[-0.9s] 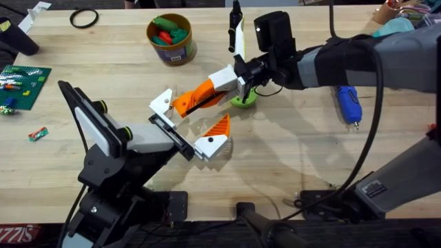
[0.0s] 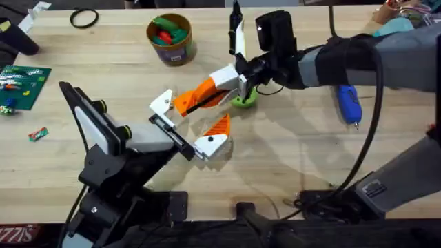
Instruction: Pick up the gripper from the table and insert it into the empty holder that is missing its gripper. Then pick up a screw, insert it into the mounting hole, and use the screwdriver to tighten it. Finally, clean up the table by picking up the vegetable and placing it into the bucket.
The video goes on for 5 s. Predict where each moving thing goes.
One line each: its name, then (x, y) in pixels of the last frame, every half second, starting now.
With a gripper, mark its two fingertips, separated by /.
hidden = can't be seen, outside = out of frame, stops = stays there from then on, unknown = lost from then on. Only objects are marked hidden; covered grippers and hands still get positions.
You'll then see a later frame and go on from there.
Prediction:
right gripper: (187, 112)/(192, 110) (183, 113)/(189, 111) (176, 112)/(182, 110) (177, 110)/(183, 108) (183, 109)/(187, 107) (183, 107)/(188, 105) (172, 114)/(178, 110) (170, 113)/(176, 110) (170, 113)/(176, 110) (171, 113)/(177, 111) (174, 115)/(179, 113)

